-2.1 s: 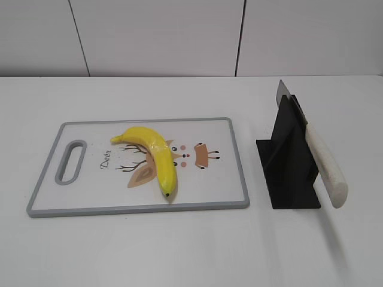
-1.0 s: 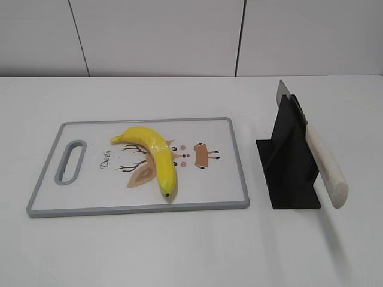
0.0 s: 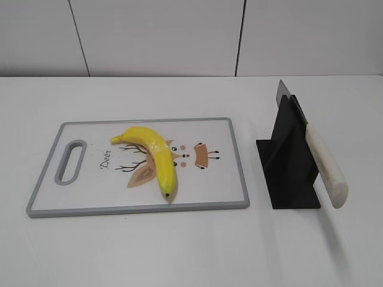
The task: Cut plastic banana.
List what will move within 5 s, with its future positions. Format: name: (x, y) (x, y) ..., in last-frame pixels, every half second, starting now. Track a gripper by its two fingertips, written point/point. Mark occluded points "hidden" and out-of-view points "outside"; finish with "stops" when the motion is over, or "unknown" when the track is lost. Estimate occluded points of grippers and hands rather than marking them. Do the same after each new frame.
white-handled knife: (308, 139) (308, 139) (308, 139) (308, 139) (309, 139) (311, 139) (324, 118) (330, 61) (295, 32) (231, 51) (193, 77)
robot's left gripper: outside outside outside outside outside outside outside outside outside outside (46, 33)/(59, 73)
robot's right gripper: outside outside outside (322, 171)/(364, 168) (306, 189)/(339, 190) (314, 194)/(328, 195) (330, 168)/(345, 169) (338, 102)/(353, 102) (332, 68)/(341, 62) (277, 68)/(281, 60) (251, 91)/(249, 83)

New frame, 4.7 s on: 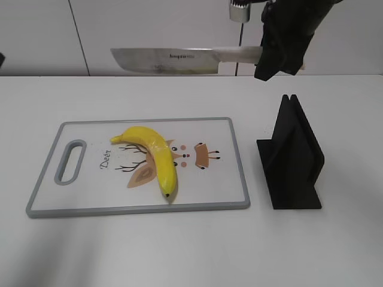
white-handled knife: (202, 60) (185, 91) (175, 100) (174, 109) (174, 118) (173, 128) (172, 103) (170, 78) (180, 59) (207, 52) (233, 45)
robot's left gripper: outside (88, 49)/(96, 86) (114, 84)/(118, 108) (120, 105)/(120, 106) (129, 141)/(130, 142) (128, 134)/(129, 135) (109, 70)/(109, 72) (103, 57)/(104, 59) (95, 13)/(112, 55) outside/(47, 16) outside
robot's right gripper: (259, 78)/(260, 70) (242, 101)/(240, 93) (227, 110)/(226, 103) (222, 105)/(220, 98) (220, 140)/(218, 133) (219, 135)/(218, 128) (226, 78)/(224, 69) (227, 68)/(225, 60) (229, 71)/(227, 62) (227, 70)/(231, 65) (248, 68)/(257, 66)

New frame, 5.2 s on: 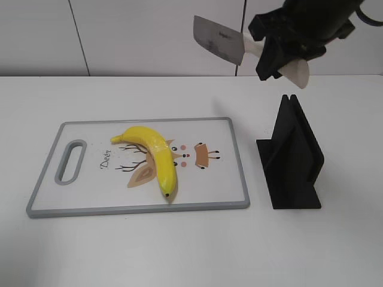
white-handled knife: (248, 50) (306, 64) (318, 76) (322, 110) (314, 130) (310, 134) (307, 137) stops
robot's right gripper: (259, 75)/(268, 74) (314, 97)/(326, 97) (325, 106)/(338, 106) (333, 142)/(347, 142) (326, 164)/(338, 164) (315, 176)/(330, 178) (318, 158)/(368, 158) outside outside stops

